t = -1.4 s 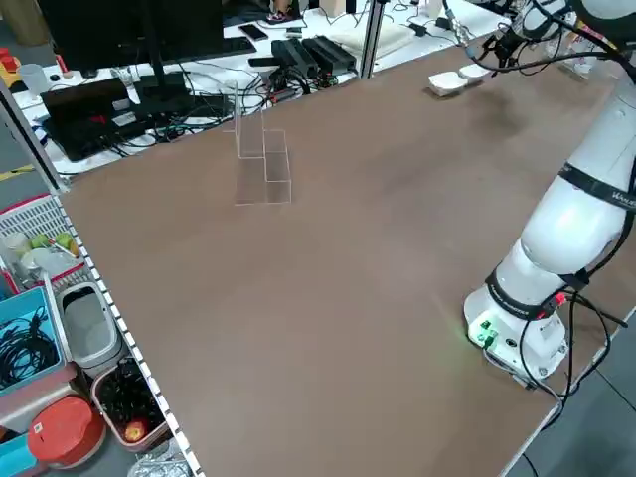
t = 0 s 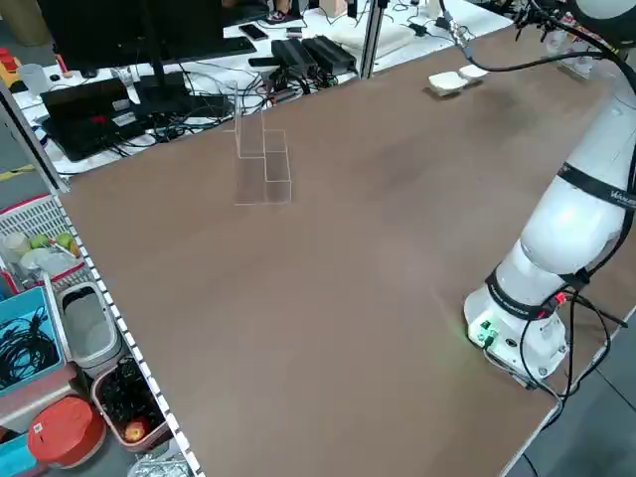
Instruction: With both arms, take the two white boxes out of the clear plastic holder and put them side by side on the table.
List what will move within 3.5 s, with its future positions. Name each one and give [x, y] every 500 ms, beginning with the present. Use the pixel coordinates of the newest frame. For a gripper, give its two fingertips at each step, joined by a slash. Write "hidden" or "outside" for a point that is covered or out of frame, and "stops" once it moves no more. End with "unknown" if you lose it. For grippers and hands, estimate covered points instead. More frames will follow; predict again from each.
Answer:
robot's right gripper: [542, 42]/[518, 39] [551, 26]/[530, 26] [559, 14]/[540, 17] [559, 12]/[541, 15] [561, 9]/[544, 10] outside outside outside

